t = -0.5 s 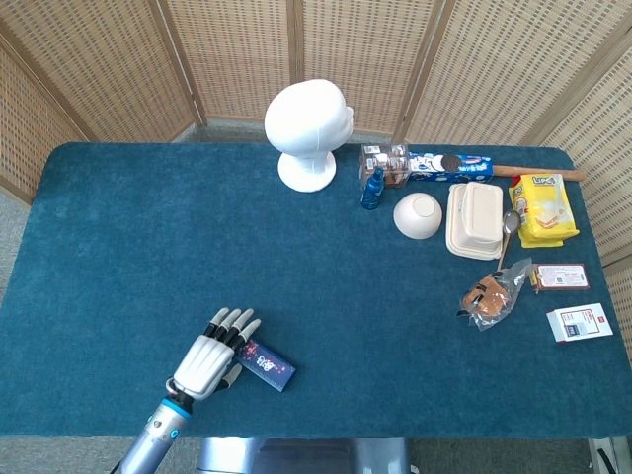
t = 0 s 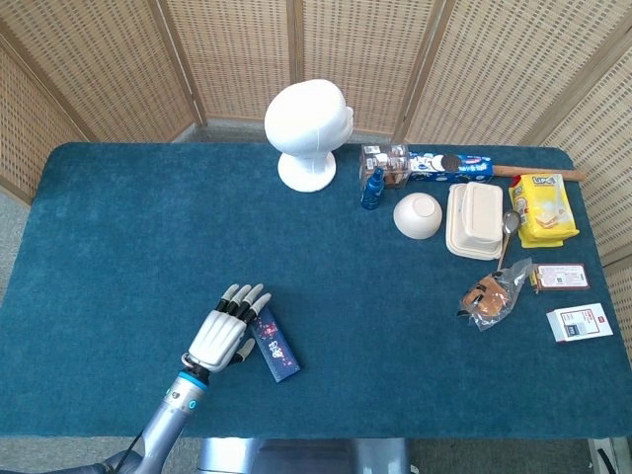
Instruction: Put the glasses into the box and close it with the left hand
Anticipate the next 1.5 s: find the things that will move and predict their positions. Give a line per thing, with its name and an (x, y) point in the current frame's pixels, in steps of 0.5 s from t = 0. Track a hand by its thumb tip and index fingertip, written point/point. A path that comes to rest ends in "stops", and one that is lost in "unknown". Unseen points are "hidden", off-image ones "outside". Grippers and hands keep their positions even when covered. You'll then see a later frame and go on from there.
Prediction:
left robot hand: (253, 340)/(270, 294) (221, 341)/(236, 295) (135, 347)/(139, 294) (70, 355)/(62, 302)
right robot hand: outside (622, 383)/(628, 326) (586, 359)/(606, 302) (577, 345)/(591, 291)

